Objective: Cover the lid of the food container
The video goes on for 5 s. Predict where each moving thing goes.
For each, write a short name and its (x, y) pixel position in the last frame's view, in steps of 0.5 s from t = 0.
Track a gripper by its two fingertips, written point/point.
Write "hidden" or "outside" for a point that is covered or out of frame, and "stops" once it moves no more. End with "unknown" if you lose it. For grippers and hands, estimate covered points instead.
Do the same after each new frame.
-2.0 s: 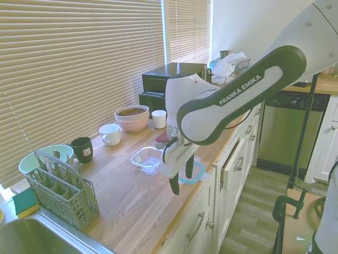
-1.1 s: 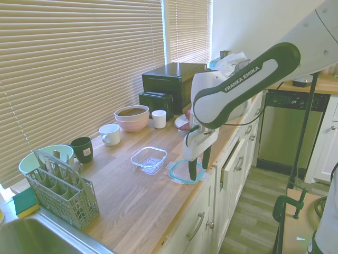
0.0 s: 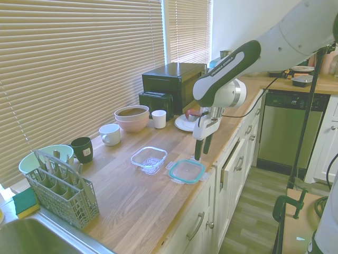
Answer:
clear lid with teal rim: (187, 171) (187, 171) (187, 172) (185, 173) (185, 175) (184, 176) (184, 177) (187, 176) (193, 165) (198, 153) (194, 140)
gripper: (206, 153)/(198, 159) (200, 157)/(194, 160) (196, 160)/(190, 163) (194, 162)/(188, 164) (194, 163)/(188, 165) (193, 165)/(190, 166) (192, 166)/(192, 167) (197, 165)/(197, 165) (200, 149)/(200, 149) (202, 135)/(202, 135) (196, 122)/(196, 122)

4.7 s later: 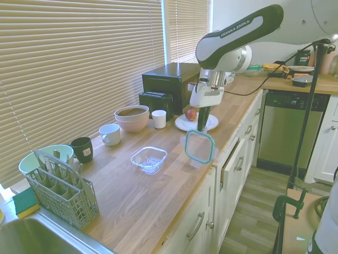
clear lid with teal rim: (199, 147) (190, 134) (181, 130) (171, 128) (162, 134) (157, 140) (153, 144) (151, 147) (151, 149) stops
gripper: (201, 130)/(201, 130) (190, 117)/(190, 117) (176, 110)/(176, 110) (169, 111)/(169, 111) (157, 120)/(157, 120) (150, 127)/(150, 127) (143, 137)/(143, 137) (138, 151)/(138, 151) (138, 157)/(138, 157) (143, 156)/(143, 156) (143, 155)/(143, 155)

